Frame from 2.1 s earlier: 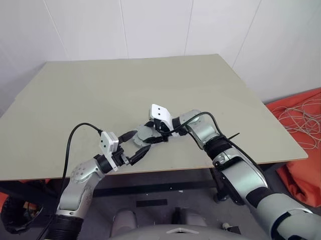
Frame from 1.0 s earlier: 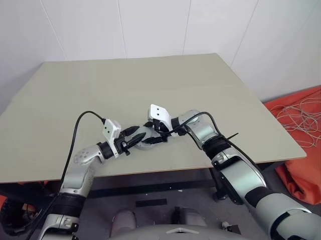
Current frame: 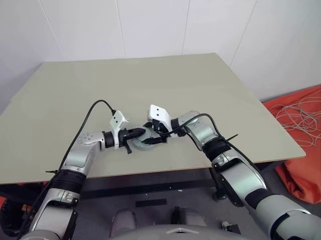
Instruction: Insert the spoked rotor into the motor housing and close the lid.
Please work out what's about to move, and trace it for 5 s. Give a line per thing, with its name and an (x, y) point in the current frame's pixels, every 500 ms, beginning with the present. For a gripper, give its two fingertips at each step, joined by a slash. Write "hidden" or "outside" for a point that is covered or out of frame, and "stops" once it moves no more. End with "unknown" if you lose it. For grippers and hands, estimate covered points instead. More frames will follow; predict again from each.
right gripper: (141, 142)/(142, 126) (138, 142)/(141, 125) (135, 142)/(139, 124) (140, 140)/(142, 121) (149, 116)/(160, 106) (162, 121)/(167, 123) (160, 129)/(170, 134) (155, 129)/(165, 138) (151, 130)/(160, 140) (151, 131)/(160, 140) (153, 134)/(158, 137)

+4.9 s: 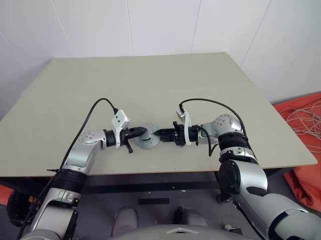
grey round motor housing with lid: (147, 136) (147, 136) (147, 135) (145, 132) (141, 129) (135, 122) (130, 121) (129, 128) (128, 131) (125, 129) (120, 126)
left gripper: (143, 130)/(147, 130) (143, 130)/(147, 130) (139, 127)/(142, 124) (132, 135)/(135, 131) (127, 140)/(128, 135) (128, 141)/(125, 131) (124, 132)/(120, 121) (124, 134)/(123, 121) (125, 133)/(125, 124) (122, 131)/(122, 123) (117, 128)/(117, 120)
right gripper: (153, 134)/(158, 137) (153, 134)/(158, 137) (154, 131)/(158, 136) (152, 129)/(157, 134) (149, 125)/(154, 131) (144, 119)/(149, 126) (140, 117)/(145, 124) (138, 125)/(143, 131) (138, 127)/(143, 133) (141, 122)/(147, 130) (148, 114)/(155, 125)

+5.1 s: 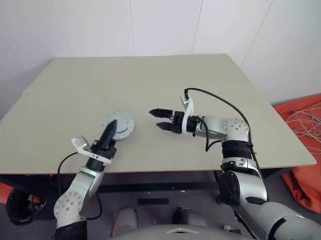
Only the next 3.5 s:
grey round motor housing with lid: (119, 125) (100, 124) (89, 128) (78, 132) stops
left gripper: (116, 127)/(116, 119) (98, 125)/(96, 117) (87, 128)/(85, 120) (76, 131)/(74, 124) (71, 139)/(70, 129) (69, 142)/(73, 132) (85, 127)/(100, 117) (98, 125)/(119, 126)
right gripper: (149, 112)/(156, 124) (149, 115)/(157, 126) (148, 117)/(156, 128) (146, 119)/(154, 130) (147, 119)/(155, 130) (149, 121)/(156, 131) (159, 124)/(166, 127) (173, 122)/(190, 115)

